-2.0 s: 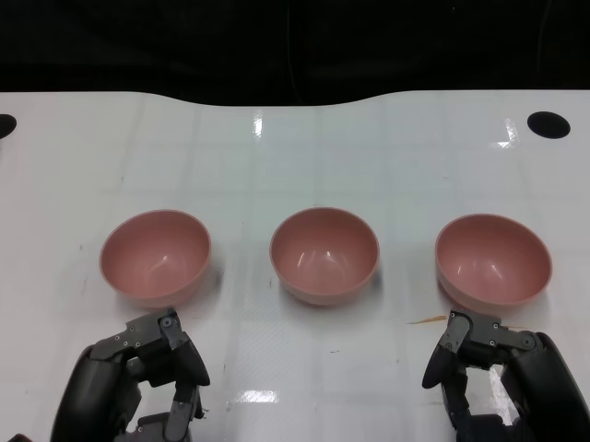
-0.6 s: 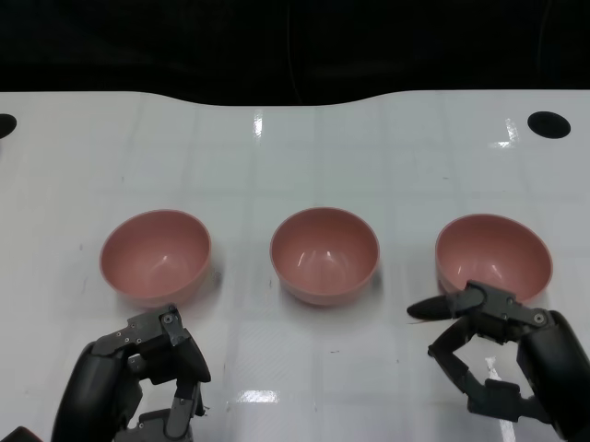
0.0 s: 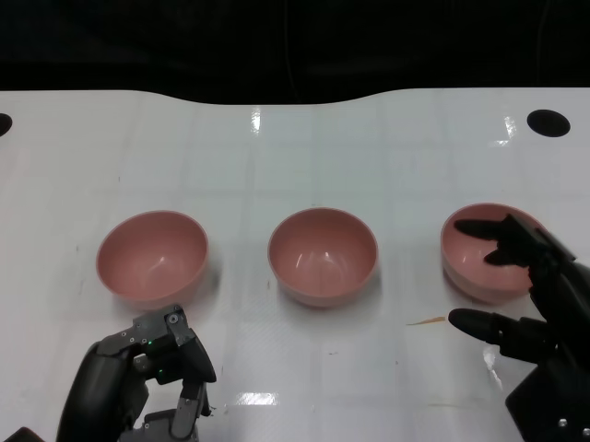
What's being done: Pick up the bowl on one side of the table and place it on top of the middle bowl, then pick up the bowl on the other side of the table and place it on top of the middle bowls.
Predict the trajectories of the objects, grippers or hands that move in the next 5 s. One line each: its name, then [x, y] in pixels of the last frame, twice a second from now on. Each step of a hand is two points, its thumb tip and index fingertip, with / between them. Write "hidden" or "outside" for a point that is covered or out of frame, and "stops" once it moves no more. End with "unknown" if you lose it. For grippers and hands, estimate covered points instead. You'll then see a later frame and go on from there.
pink bowl: [496, 253] [498, 253] [497, 252] [497, 252] [497, 254] [485, 230] [419, 190] [344, 194] [329, 226] [332, 254] [322, 245]
left robot hand: [203, 376]/[214, 380] [203, 378]/[214, 383] [203, 378]/[215, 383] [203, 378]/[215, 383] [204, 379]/[216, 386] [204, 379]/[216, 386] [206, 380]/[218, 386] [206, 382]/[219, 388] [212, 391]/[223, 397] [214, 391]/[226, 396] [216, 391]/[227, 394]
right robot hand: [448, 316]/[454, 224] [444, 337]/[443, 222] [461, 338]/[455, 231] [464, 330]/[457, 238] [466, 310]/[455, 267] [453, 284]/[450, 252] [403, 255]/[397, 221] [344, 261]/[335, 224] [333, 284]/[321, 248] [333, 309]/[312, 266] [322, 321]/[286, 250]

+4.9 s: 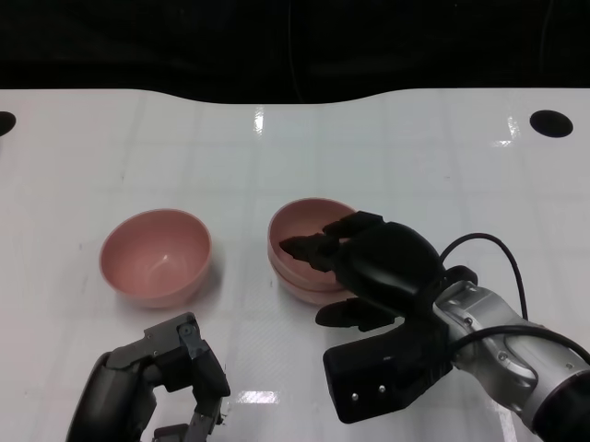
pink bowl: [156, 259] [156, 259] [156, 259] [156, 259] [156, 259] [156, 259] [156, 259] [155, 258] [148, 250] [159, 218] [201, 187]
left robot hand: [216, 390]/[228, 395] [216, 395]/[226, 388] [216, 399]/[225, 382] [216, 403]/[224, 375] [224, 376]/[230, 304] [182, 345]/[188, 236] [166, 329]/[180, 227] [161, 330]/[179, 258] [166, 310]/[176, 272] [180, 278]/[177, 243] [209, 254]/[205, 213]
right robot hand: [315, 319]/[279, 244] [349, 330]/[313, 276] [382, 341]/[347, 307] [416, 352]/[381, 339] [445, 362]/[422, 379] [442, 369]/[421, 385] [445, 366]/[424, 382] [443, 368]/[422, 383] [442, 368]/[421, 384] stops

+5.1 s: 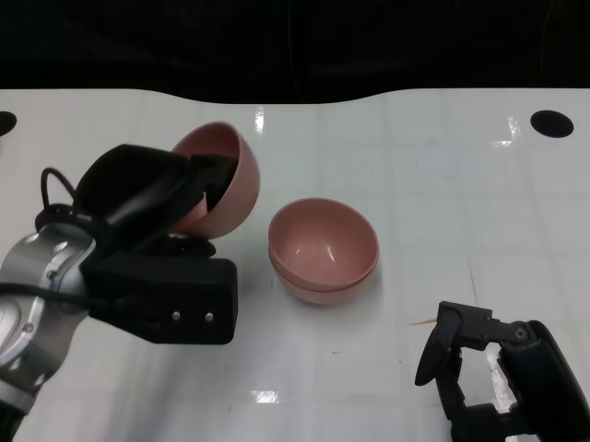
pink bowl: [322, 245] [322, 245] [329, 248] [332, 248] [334, 247] [336, 244] [333, 240] stops
pink bowl: [210, 180] [287, 184] [339, 248] [345, 258] [342, 249] [339, 246] [334, 239] stops
pink bowl: [322, 256] [322, 256] [328, 260] [332, 259] [333, 257] [335, 256] [333, 251] stops
left robot hand: [216, 250]/[212, 207] [273, 249]/[281, 213] [290, 259]/[308, 245] [290, 254]/[307, 247] [288, 246]/[301, 239] [284, 239]/[295, 234] [279, 242]/[296, 231] [270, 244]/[293, 215] [260, 270]/[292, 187] [238, 327]/[259, 232] [223, 353]/[238, 285]
right robot hand: [438, 368]/[417, 384] [433, 371]/[411, 387] [429, 373]/[406, 389] [428, 374]/[405, 389] [428, 374]/[405, 389] [428, 373]/[406, 388] [430, 372]/[407, 387] [430, 372]/[409, 387] [435, 375]/[413, 389] stops

